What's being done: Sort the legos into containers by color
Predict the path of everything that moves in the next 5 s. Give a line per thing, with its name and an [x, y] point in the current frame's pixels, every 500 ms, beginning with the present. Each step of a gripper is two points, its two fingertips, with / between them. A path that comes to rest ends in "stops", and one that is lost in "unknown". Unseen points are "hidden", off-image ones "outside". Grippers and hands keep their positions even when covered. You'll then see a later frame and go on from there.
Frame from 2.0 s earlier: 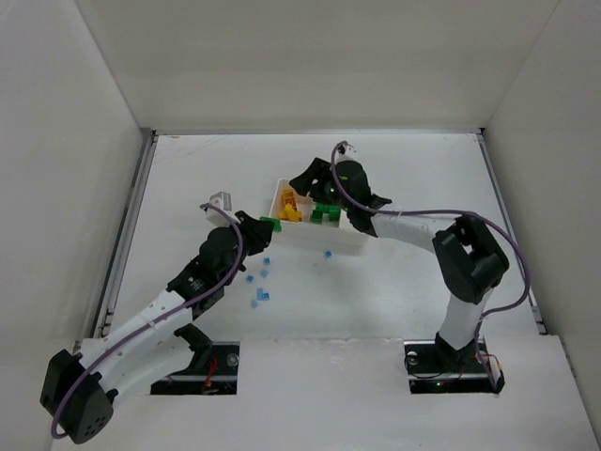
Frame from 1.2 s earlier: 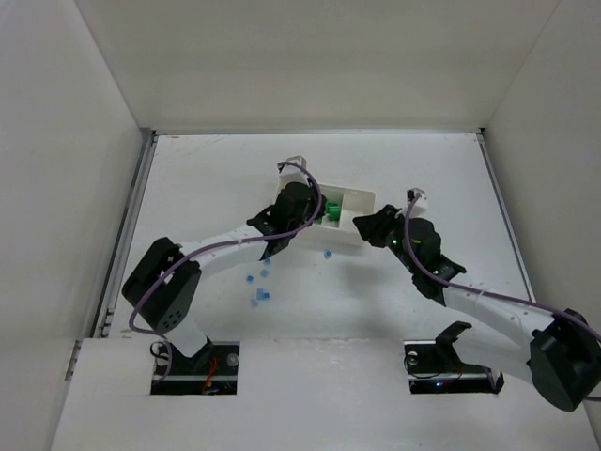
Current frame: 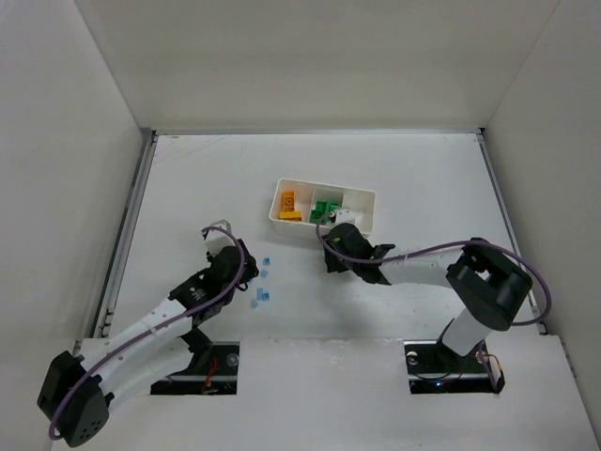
robot's left gripper: [241, 262]/[253, 258] [241, 270]/[253, 266] [243, 274]/[256, 270] [243, 277]/[256, 273] [243, 278]/[254, 275] [245, 275]/[251, 273] [230, 250]/[235, 247] [229, 232]/[234, 229] [230, 220]/[235, 217] [284, 202]/[290, 199] [337, 197]/[343, 196]
robot's right gripper: [326, 260]/[339, 256] [326, 254]/[333, 252] [323, 249]/[327, 247] [348, 214]/[356, 214] [333, 218]/[348, 216] [298, 256]/[313, 251] [271, 276]/[283, 270] [260, 275]/[272, 269] [261, 274]/[265, 271] [306, 251]/[310, 249] [371, 233]/[375, 233]

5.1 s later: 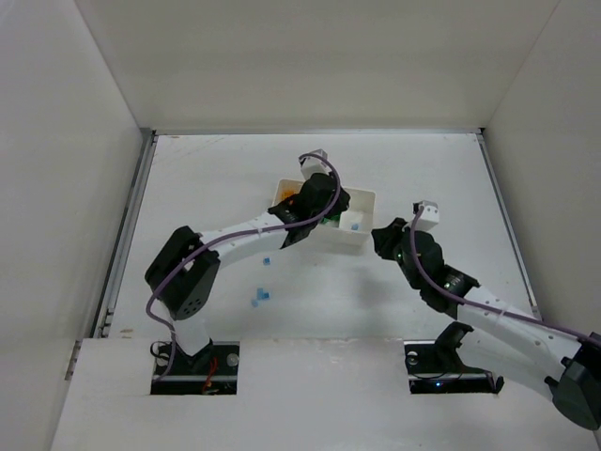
robot's left gripper: [342, 197]/[348, 196] [342, 198]/[350, 196] [272, 238]/[283, 237] [262, 255]/[272, 254] [263, 258]/[271, 257] [255, 251]/[260, 250] [247, 241]/[251, 239] [241, 239]/[246, 237] [248, 238]/[253, 236] [315, 213]/[320, 212] [346, 205]/[355, 204]
robot's right gripper: [374, 230]/[378, 231] [368, 226]/[372, 226] [352, 210]/[369, 213] [324, 237]/[338, 235] [305, 280]/[315, 276] [282, 299]/[296, 293] [263, 303]/[277, 296] [264, 295]/[271, 292] [275, 289]/[280, 287] [341, 256]/[345, 256] [374, 233]/[379, 235]

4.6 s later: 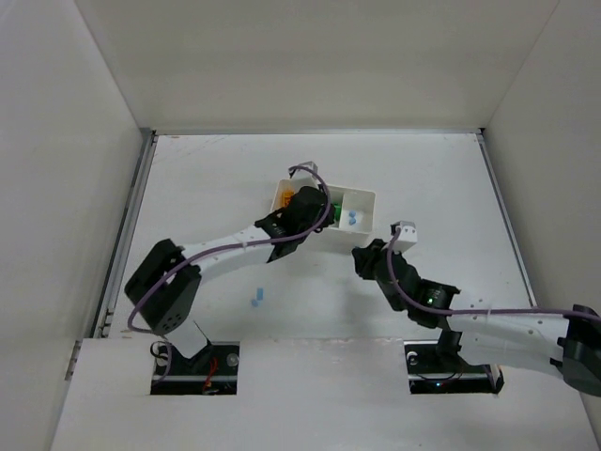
small blue lego: [254, 303] [254, 303] [254, 303] [254, 303] hidden hidden hidden hidden hidden hidden [355, 226]
robot's left gripper: [329, 208]/[334, 208] [344, 204]/[356, 203] [274, 213]/[286, 209] [231, 241]/[237, 239] [229, 245]/[235, 242] [227, 253]/[233, 250] [226, 259]/[233, 255] [241, 275]/[250, 272] [253, 286]/[266, 285] stops
robot's right gripper: [354, 249]/[359, 250] [373, 229]/[378, 230] [356, 204]/[368, 207] [297, 256]/[301, 254] [253, 315]/[263, 308] [248, 307]/[258, 301] [248, 301]/[254, 297] [269, 286]/[273, 284] [337, 222]/[341, 222] [353, 208]/[369, 210] [354, 203]/[373, 205]

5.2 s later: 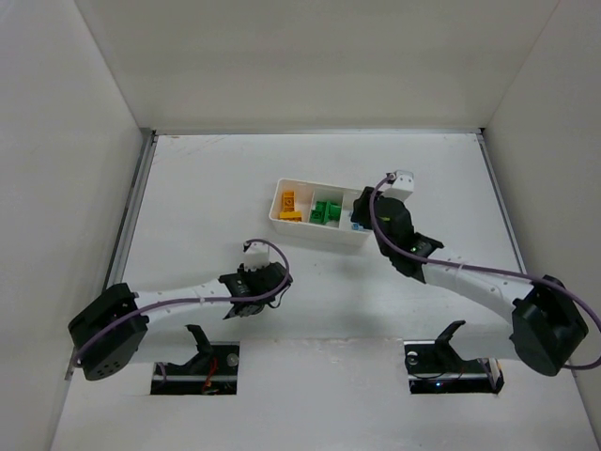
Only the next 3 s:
robot's left gripper: [257, 288]/[265, 288] [262, 281]/[267, 280] [305, 233]/[310, 233] [350, 201]/[355, 200] [328, 200]/[354, 200] [220, 234]/[252, 219] [194, 270]/[221, 247]
robot's right gripper: [356, 201]/[374, 204] [362, 204]/[380, 207] [378, 215]/[396, 219] [388, 213]/[405, 219] [390, 213]/[406, 219] [388, 214]/[414, 224] [401, 217]/[428, 231]

